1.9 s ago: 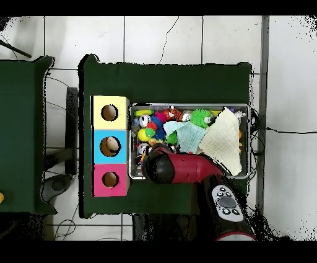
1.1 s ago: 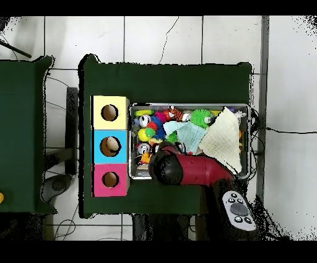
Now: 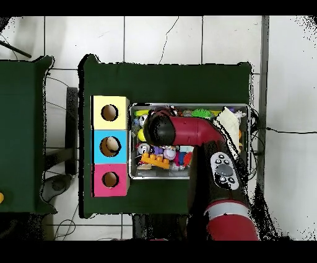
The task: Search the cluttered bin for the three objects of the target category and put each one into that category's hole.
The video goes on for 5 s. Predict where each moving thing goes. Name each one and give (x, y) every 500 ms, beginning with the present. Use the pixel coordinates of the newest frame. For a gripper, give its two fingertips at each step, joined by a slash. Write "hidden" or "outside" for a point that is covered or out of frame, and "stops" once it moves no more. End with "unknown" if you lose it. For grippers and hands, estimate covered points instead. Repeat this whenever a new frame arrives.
gripper: (165, 110)/(165, 110) (164, 100)/(167, 100) (162, 98)/(171, 97) (152, 99)/(162, 98) (143, 99)/(153, 99) (143, 102)/(153, 102) (148, 107)/(158, 108) (151, 107)/(161, 108) (149, 110)/(159, 112) (143, 121)/(154, 122) (143, 126)/(153, 127)

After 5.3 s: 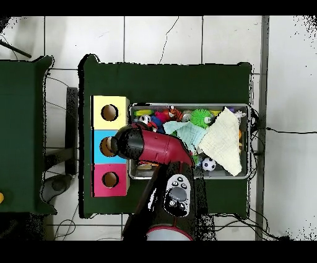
gripper: (142, 125)/(152, 126) (138, 122)/(147, 123) (134, 120)/(144, 122) (136, 119)/(146, 120) (138, 117)/(147, 119) (138, 117)/(147, 119) (139, 117)/(148, 119) (143, 116)/(143, 116) (145, 116)/(145, 116) (139, 120)/(139, 120) (135, 119)/(135, 119)

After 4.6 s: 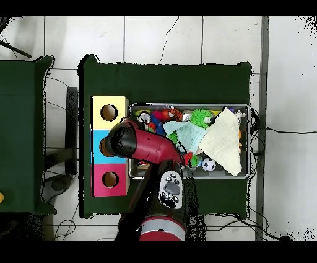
gripper: (138, 120)/(138, 120) (136, 118)/(136, 118) (142, 119)/(144, 119) (140, 116)/(150, 119) (135, 118)/(145, 120) (132, 120)/(142, 122) (133, 120)/(142, 122) (133, 121)/(143, 122) (133, 121)/(143, 123) (134, 123)/(143, 125) (149, 126)/(158, 129)

